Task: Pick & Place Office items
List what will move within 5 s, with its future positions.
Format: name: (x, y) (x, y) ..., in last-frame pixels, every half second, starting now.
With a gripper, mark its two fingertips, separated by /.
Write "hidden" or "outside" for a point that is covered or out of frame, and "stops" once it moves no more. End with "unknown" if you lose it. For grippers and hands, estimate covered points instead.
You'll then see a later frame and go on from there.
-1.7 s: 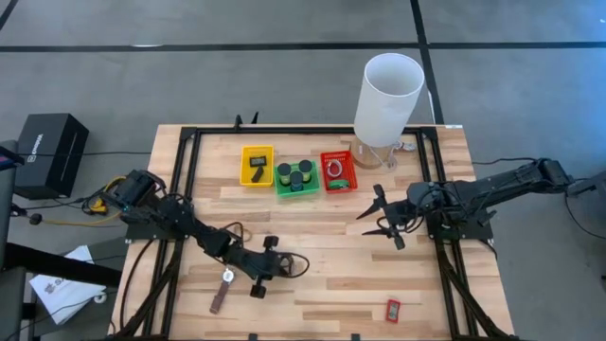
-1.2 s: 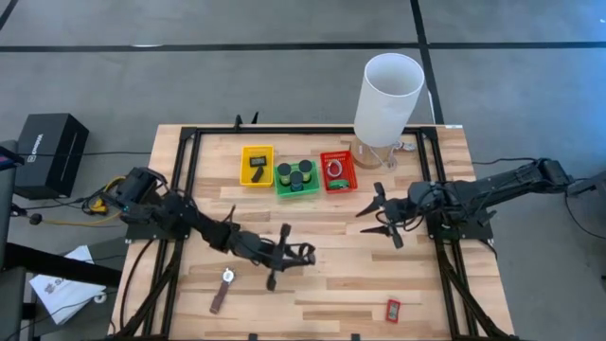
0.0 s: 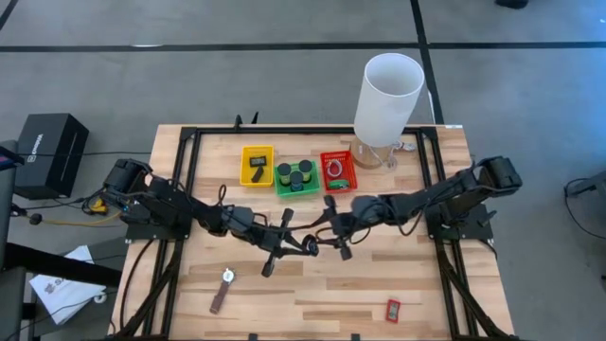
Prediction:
black wristband: (311, 245) (310, 240) (309, 235) (310, 233) (311, 230) (334, 195) (339, 181) (341, 180) stops
robot's left gripper: (310, 253)/(310, 254) (310, 252)/(310, 252) (313, 241)/(313, 242) (313, 240)/(313, 241) (313, 234)/(313, 239) (312, 223)/(312, 233) stops
robot's right gripper: (312, 243)/(308, 229) (310, 240)/(306, 226) (306, 235)/(305, 228) (305, 229)/(305, 228) (307, 225)/(306, 224) (341, 182)/(342, 181) (343, 172)/(344, 171) (341, 172)/(342, 170) (345, 178)/(348, 171) (366, 212)/(369, 203) (383, 264)/(380, 255)

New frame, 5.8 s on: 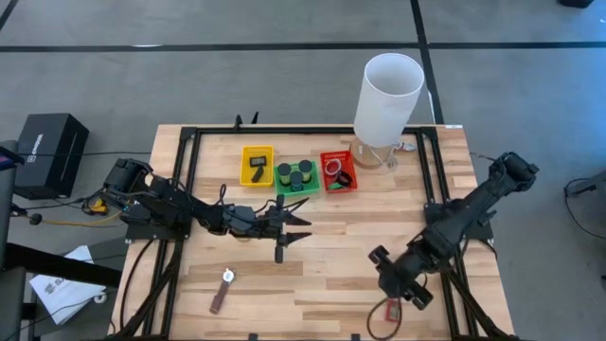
robot's right gripper: (391, 296)/(379, 283) (400, 319)/(385, 309) (398, 318)/(384, 308) (404, 311)/(389, 301) (397, 308)/(382, 303) (401, 310)/(386, 305) (396, 310)/(383, 305) (393, 313)/(384, 308) (387, 304)/(380, 299) (387, 307)/(378, 297) (391, 307)/(378, 296)

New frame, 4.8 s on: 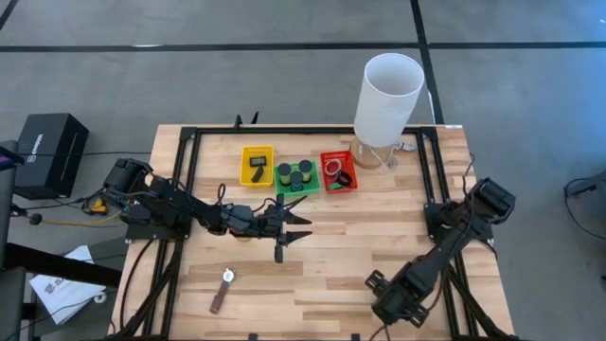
small red digital clock: hidden (377, 302) (377, 298) (377, 298) hidden (342, 228) (337, 211) (333, 200) stops
robot's left gripper: (312, 223)/(312, 232) (312, 223)/(312, 232) (312, 223)/(312, 231) (312, 223)/(312, 231) (312, 223)/(312, 231) (311, 236)/(310, 245) (309, 207)/(312, 218) (306, 195)/(312, 206) (310, 195)/(315, 205) (312, 198)/(317, 207) (318, 199)/(324, 207)
robot's right gripper: (395, 311)/(381, 299) (390, 307)/(377, 295) (387, 299)/(374, 287) (384, 298)/(372, 287) (380, 293)/(373, 284) (359, 267)/(355, 259) (336, 207)/(337, 199) (333, 202)/(335, 194) stops

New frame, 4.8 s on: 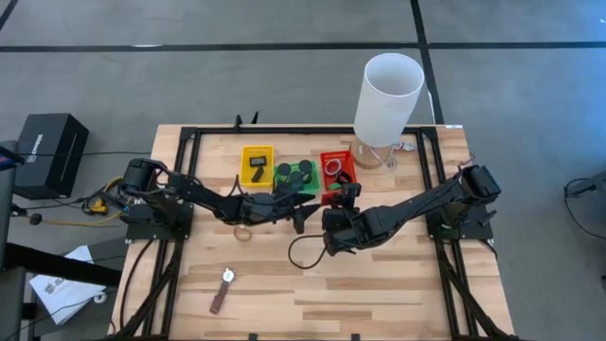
small red digital clock: (331, 199) (331, 199) (330, 200) (322, 201) (320, 200) (319, 200) (314, 196) (293, 181) (262, 165) (250, 164) (251, 160)
robot's left gripper: (315, 197)/(321, 205) (320, 200)/(326, 208) (319, 197)/(325, 204) (319, 195)/(325, 202) (321, 197)/(323, 200) (321, 198)/(322, 200) (317, 197)/(319, 199) (298, 178)/(299, 180) (258, 165)/(260, 166) (248, 164)/(251, 165) (252, 156)/(258, 158)
robot's right gripper: (332, 202)/(334, 194) (332, 203)/(334, 194) (332, 203)/(334, 194) (321, 207)/(323, 198) (321, 206)/(323, 197) (320, 207)/(323, 195) (320, 208)/(324, 195) (322, 208)/(326, 197) (317, 212)/(321, 201) (315, 207)/(318, 196) (315, 204)/(319, 194)

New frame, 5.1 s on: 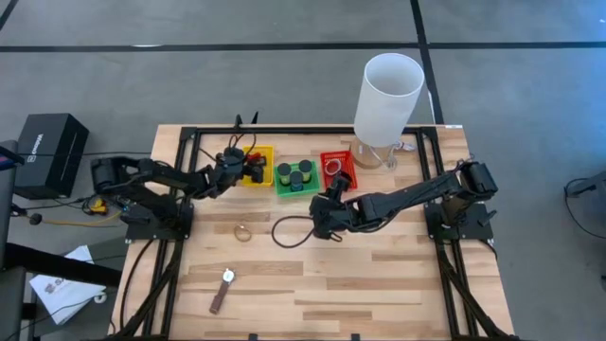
small red digital clock: (252, 159) (254, 160) (256, 160) (257, 161) (258, 164) (258, 164) (258, 164) (261, 176) stops
robot's left gripper: (250, 156)/(257, 159) (250, 156)/(258, 159) (256, 158)/(265, 164) (259, 159)/(262, 162) (251, 156)/(262, 163) (256, 160)/(261, 164) (257, 158)/(265, 164) (256, 165)/(265, 175) (261, 172)/(269, 184) (258, 167)/(267, 178) (266, 174)/(272, 186)

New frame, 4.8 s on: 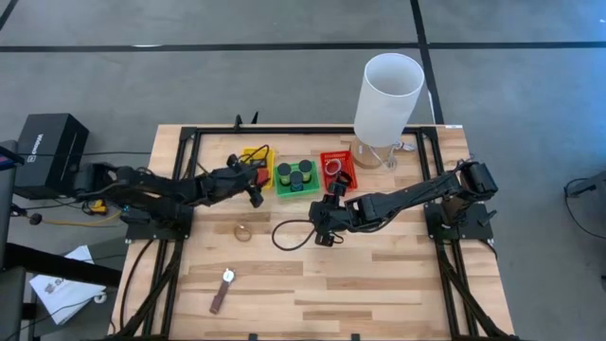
gold bracelet: (242, 233) (242, 233) (242, 233) (242, 233) (242, 233) (252, 227) (268, 217) (298, 224) (310, 223) stops
robot's left gripper: (262, 167)/(270, 178) (270, 199)/(273, 211) (252, 229)/(253, 241) (241, 234)/(241, 244) (242, 237)/(242, 240) (259, 233)/(259, 233) (271, 217)/(271, 217) (307, 229)/(307, 229) (313, 226)/(313, 226) stops
robot's right gripper: (314, 216)/(317, 204) (313, 216)/(316, 204) (312, 216)/(315, 204) (307, 215)/(311, 204) (307, 215)/(311, 204) (307, 212)/(311, 201) (317, 232)/(318, 221) (357, 220)/(357, 212) (339, 220)/(340, 213) (322, 212)/(325, 204) (319, 223)/(320, 215)

